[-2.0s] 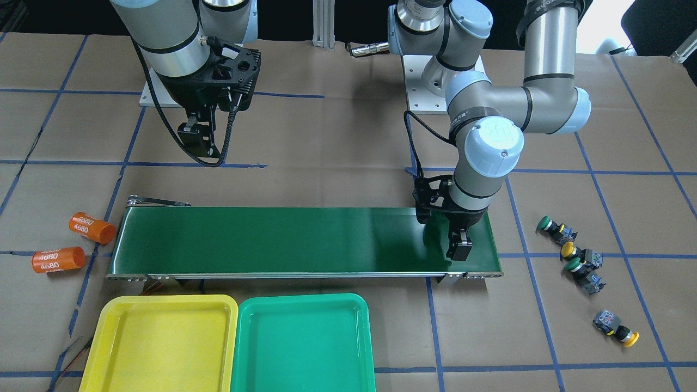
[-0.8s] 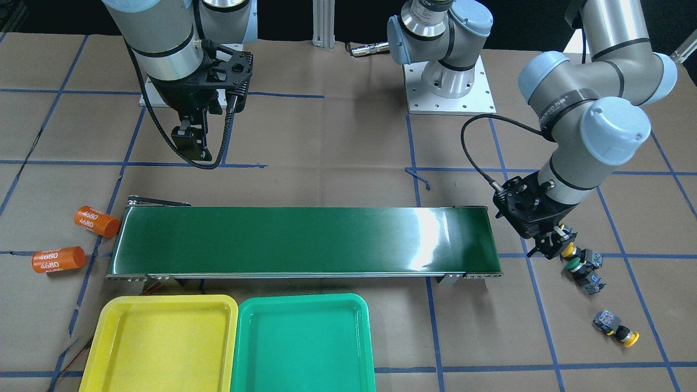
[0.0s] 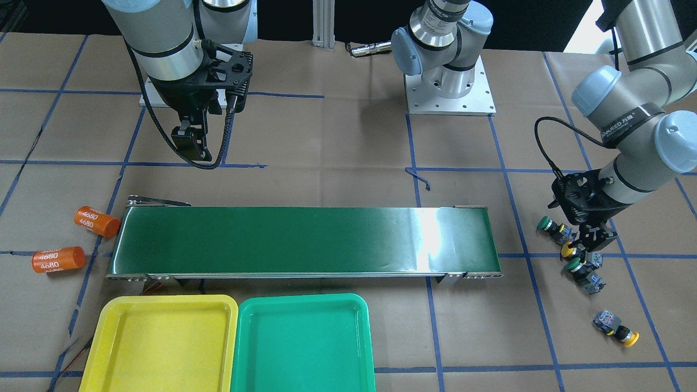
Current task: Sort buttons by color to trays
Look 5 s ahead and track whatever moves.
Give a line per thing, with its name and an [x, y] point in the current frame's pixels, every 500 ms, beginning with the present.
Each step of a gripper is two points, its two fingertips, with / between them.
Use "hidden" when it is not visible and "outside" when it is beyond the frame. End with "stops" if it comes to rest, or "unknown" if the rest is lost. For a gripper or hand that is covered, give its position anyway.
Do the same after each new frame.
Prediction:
green-capped push button: [556, 230] [556, 230] [556, 230] [556, 230] [556, 229] [553, 227] [551, 224] [514, 228] [475, 231] [441, 234] [418, 234]
robot's left gripper: [569, 245]/[550, 209] [563, 247]/[559, 211] [559, 245]/[561, 212] [553, 244]/[557, 211] [552, 240]/[554, 217] [558, 235]/[558, 223] [550, 230]/[548, 217] [498, 232]/[495, 219] [462, 232]/[459, 218] [477, 244]/[468, 210] [533, 249]/[527, 211]

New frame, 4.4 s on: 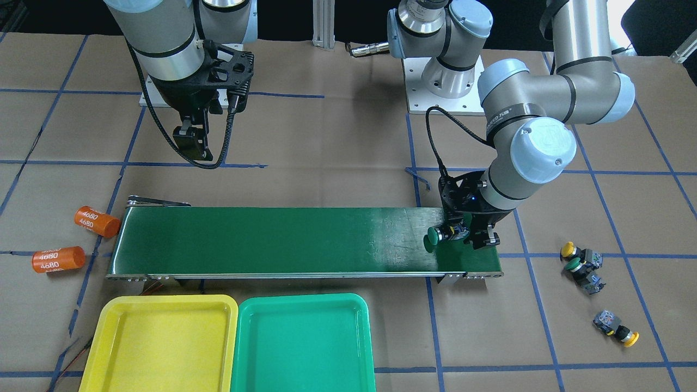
green-capped push button: [446, 234] [424, 234] [401, 233] [378, 233] [356, 233] [333, 232] [311, 232] [289, 232] [265, 233] [253, 243] [278, 278]
green-capped push button: [586, 277] [586, 277] [586, 277] [585, 276] [583, 276] [580, 275] [569, 268] [537, 247] [494, 237] [450, 235] [426, 236]
robot's left gripper: [467, 240]/[461, 212] [520, 249]/[513, 210] [561, 259]/[560, 222] [582, 285]/[590, 250] [590, 297]/[599, 265] [588, 297]/[594, 278] [587, 287]/[590, 275] [560, 262]/[560, 248] [500, 243]/[498, 229] [469, 246]/[467, 229] [497, 259]/[491, 221]
robot's right gripper: [218, 115]/[208, 157] [218, 115]/[208, 157] [219, 115]/[209, 157] [231, 127]/[223, 168] [286, 182]/[287, 222] [315, 210]/[318, 249] [301, 209]/[303, 247] [277, 208]/[278, 245] [268, 217]/[269, 240] [245, 227]/[245, 240] [249, 263]/[249, 277]

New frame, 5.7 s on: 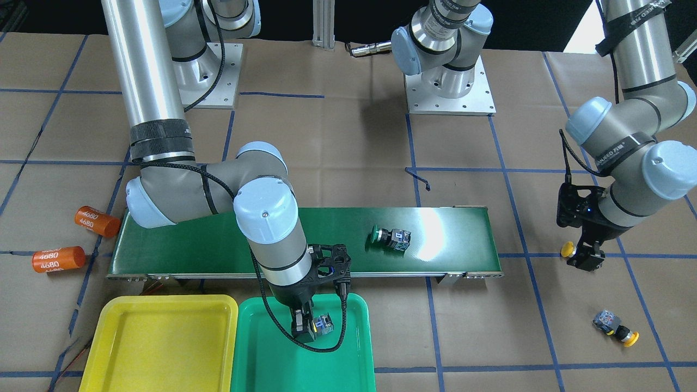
green-capped push button: [391, 237] [368, 238] [345, 238] [321, 239] [298, 240] [276, 239] [254, 239] [231, 238] [265, 284] [302, 332] [339, 380]
yellow-capped push button: [582, 256] [582, 256] [582, 256] [562, 245] [532, 235] [485, 229] [457, 229] [430, 230] [407, 230] [385, 230] [363, 230]
robot's left gripper: [568, 263]/[570, 228] [587, 277]/[591, 245] [585, 275]/[588, 253] [581, 262]/[581, 247] [541, 247]/[539, 230] [486, 239]/[483, 222] [474, 242]/[471, 219] [518, 266]/[515, 230] [584, 302]/[587, 266] [610, 326]/[616, 293] [607, 338]/[617, 307]
robot's right gripper: [308, 309]/[309, 332] [286, 267]/[285, 309] [265, 205]/[264, 245] [274, 201]/[270, 240] [287, 213]/[283, 252] [271, 215]/[269, 254] [257, 220]/[255, 248] [241, 231]/[240, 245] [242, 260]/[241, 275] [293, 329]/[295, 345] [311, 324]/[318, 364]

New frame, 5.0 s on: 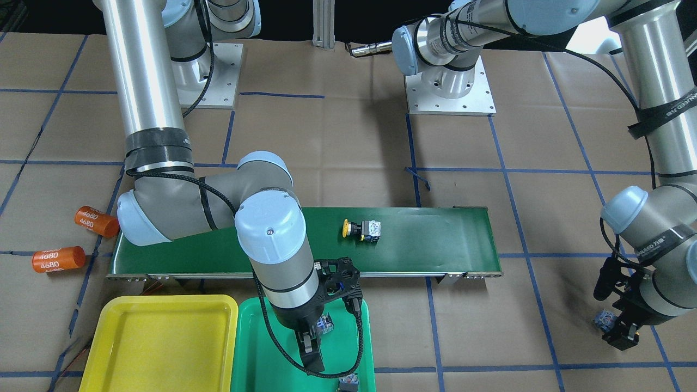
yellow-capped push button: [362, 230] [339, 230] [316, 230] [292, 230] [268, 231] [245, 231] [220, 233] [201, 256] [186, 292] [171, 327] [170, 330]
yellow-capped push button: [615, 328] [612, 315] [609, 303] [565, 262] [516, 236] [477, 235] [457, 236] [435, 236] [410, 236] [385, 236] [362, 236]
robot's left gripper: [607, 338]/[616, 308] [605, 335]/[612, 315] [599, 312]/[602, 295] [559, 265]/[557, 247] [504, 240]/[500, 223] [470, 243]/[467, 226] [473, 245]/[462, 210] [479, 202]/[448, 169] [483, 155]/[439, 132] [482, 139]/[433, 131] [485, 136]/[435, 130]
robot's right gripper: [309, 321]/[316, 362] [273, 247]/[279, 293] [249, 172]/[251, 214] [258, 189]/[256, 228] [264, 215]/[263, 253] [244, 216]/[243, 251] [223, 226]/[222, 245] [191, 240]/[189, 257] [172, 294]/[170, 314] [165, 310]/[164, 334] [162, 292]/[155, 339]

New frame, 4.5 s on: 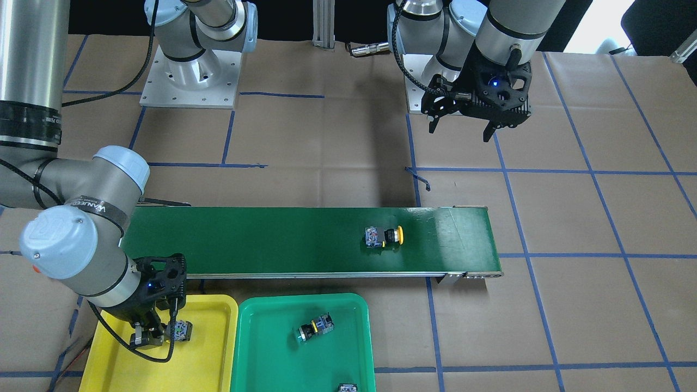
yellow-capped push button: [383, 236] [361, 236] [337, 236] [313, 236] [290, 237] [267, 237] [239, 246] [201, 277] [179, 312] [168, 350] [159, 379]
robot's left gripper: [482, 139]/[433, 130] [485, 136]/[436, 130] [490, 135]/[440, 128] [494, 132]/[444, 125] stops
robot's right gripper: [166, 309]/[164, 335] [162, 288]/[156, 335] [217, 222]/[208, 268] [264, 199]/[256, 242] [288, 209]/[283, 248] [267, 221]/[263, 256] [238, 236]/[235, 258] [198, 263]/[195, 282] [147, 333]/[142, 356] [153, 362]/[147, 388] [153, 299]/[140, 350]

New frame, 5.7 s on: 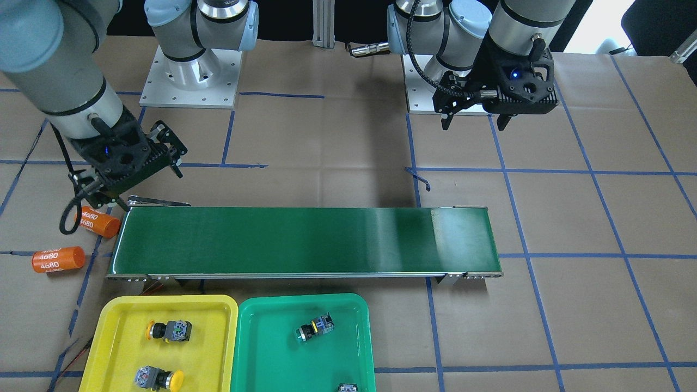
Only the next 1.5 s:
robot's right gripper: [176, 178]/[130, 209] [185, 151]/[130, 161] [195, 143]/[140, 145] [192, 141]/[136, 141]

